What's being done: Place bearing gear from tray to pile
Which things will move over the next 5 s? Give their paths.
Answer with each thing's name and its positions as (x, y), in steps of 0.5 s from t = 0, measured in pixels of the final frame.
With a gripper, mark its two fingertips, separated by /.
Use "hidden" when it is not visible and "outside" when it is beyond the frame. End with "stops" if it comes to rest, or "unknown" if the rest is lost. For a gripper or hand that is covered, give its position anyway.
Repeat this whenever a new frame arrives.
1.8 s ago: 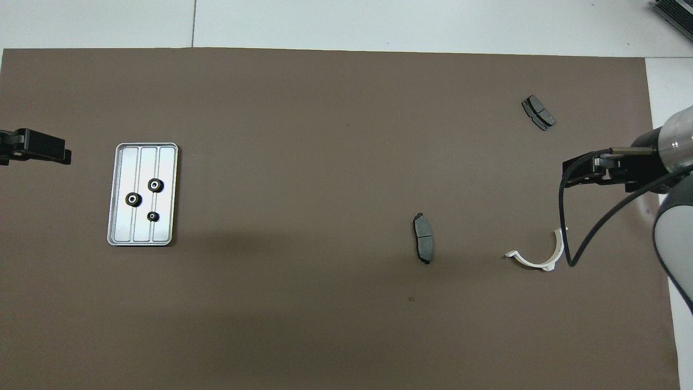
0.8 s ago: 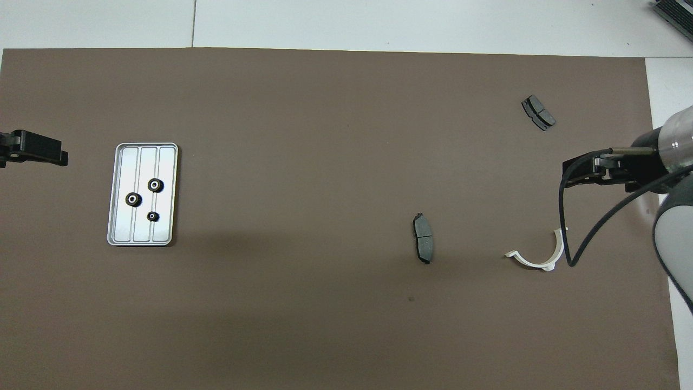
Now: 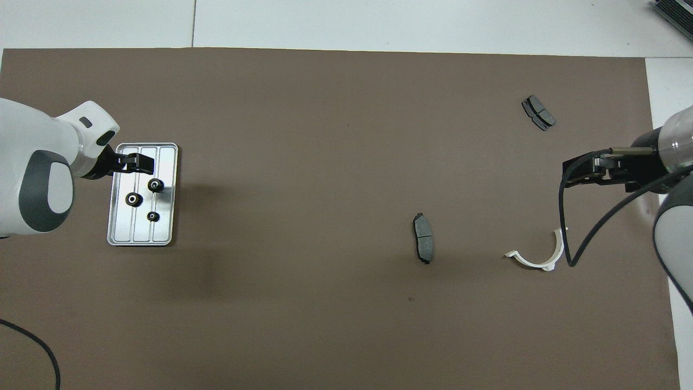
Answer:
black bearing gear: (155, 185) (155, 185) (155, 185) (157, 185) (180, 157) (291, 179) hidden (345, 205) (345, 205) (345, 205) hidden
robot's left gripper: (151, 169)/(115, 169) (166, 181)/(141, 181) (164, 185)/(144, 186) (161, 179)/(147, 179) (208, 160)/(193, 161) (310, 184)/(295, 185) (355, 206)/(333, 204) (315, 158)/(276, 163) (203, 151)/(163, 159) (145, 173)/(106, 181) (141, 187)/(111, 193)
robot's right gripper: (627, 185)/(568, 180) (627, 185)/(568, 180) (627, 185)/(568, 180) (627, 185)/(568, 180) (627, 185)/(568, 180) (623, 185)/(565, 182) (606, 181)/(548, 179) (545, 179)/(491, 182) (452, 182)/(406, 183) (395, 185)/(355, 185) (367, 192)/(331, 191)

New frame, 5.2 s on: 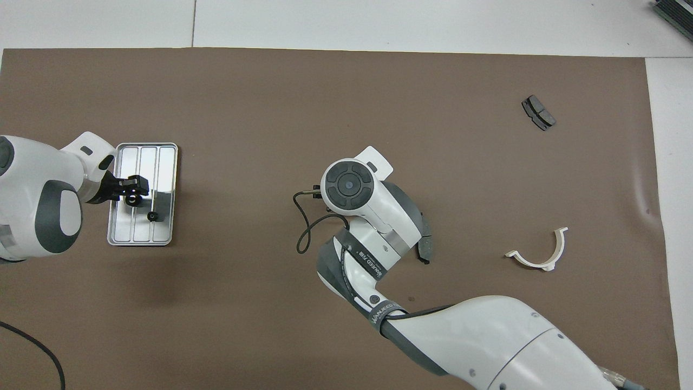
black bearing gear: (133, 199) (133, 199) (134, 198) (138, 175) (230, 172) (316, 192) (347, 213) (350, 216) (350, 216) hidden hidden
robot's left gripper: (142, 188)/(115, 193) (143, 192)/(121, 196) (139, 192)/(125, 195) (154, 163)/(139, 166) (280, 177)/(265, 179) (356, 212)/(337, 212) (330, 177)/(292, 183) (216, 156)/(176, 165) (162, 186)/(122, 192) (160, 208)/(130, 212) (159, 209)/(139, 212)
robot's right gripper: (367, 193)/(332, 193) (357, 197)/(339, 197) (359, 194)/(347, 194) (432, 161)/(419, 160) (495, 166)/(482, 166) (542, 170)/(530, 170) (550, 167)/(522, 166) (513, 165)/(474, 164) (425, 189)/(386, 185) (376, 204)/(338, 200) (367, 208)/(336, 206)

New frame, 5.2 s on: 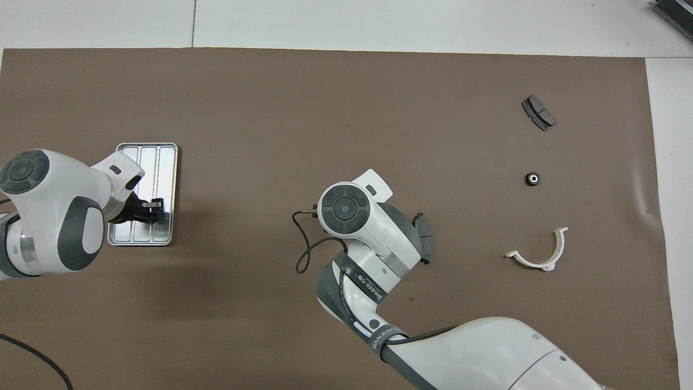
small black bearing gear: (153, 217) (153, 217) (185, 187) (294, 188) hidden (340, 204) (340, 204) (340, 204) hidden hidden hidden
robot's left gripper: (159, 213)/(141, 215) (155, 214)/(145, 215) (173, 182)/(163, 183) (295, 186)/(285, 187) (350, 203)/(332, 203) (283, 147)/(244, 157) (163, 150)/(112, 162) (88, 172)/(26, 179) stops
robot's right gripper: (364, 213)/(335, 211) (362, 207)/(349, 205) (426, 190)/(412, 188) (466, 197)/(452, 197) (480, 200)/(455, 199) (483, 183)/(443, 182) (427, 186)/(386, 186) (389, 189)/(350, 189) (366, 202)/(329, 202) (350, 207)/(333, 207) (367, 185)/(359, 184)

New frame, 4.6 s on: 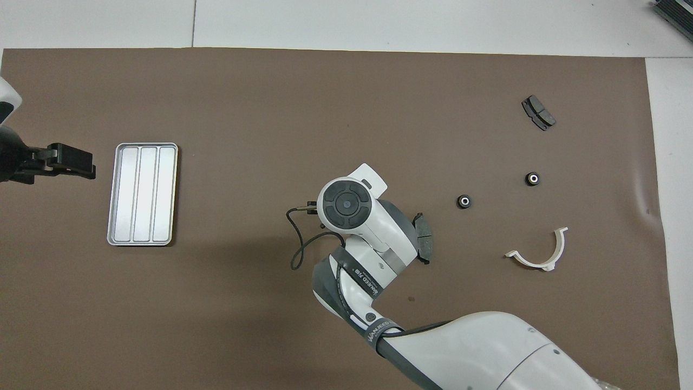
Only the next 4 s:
robot's right gripper: (347, 206)/(337, 206) (383, 174)/(374, 173) (455, 143)/(446, 142) (488, 140)/(479, 140) (515, 133)/(478, 130) (561, 142)/(513, 134) (602, 160)/(545, 150) (616, 174)/(557, 173) (614, 176)/(556, 177)

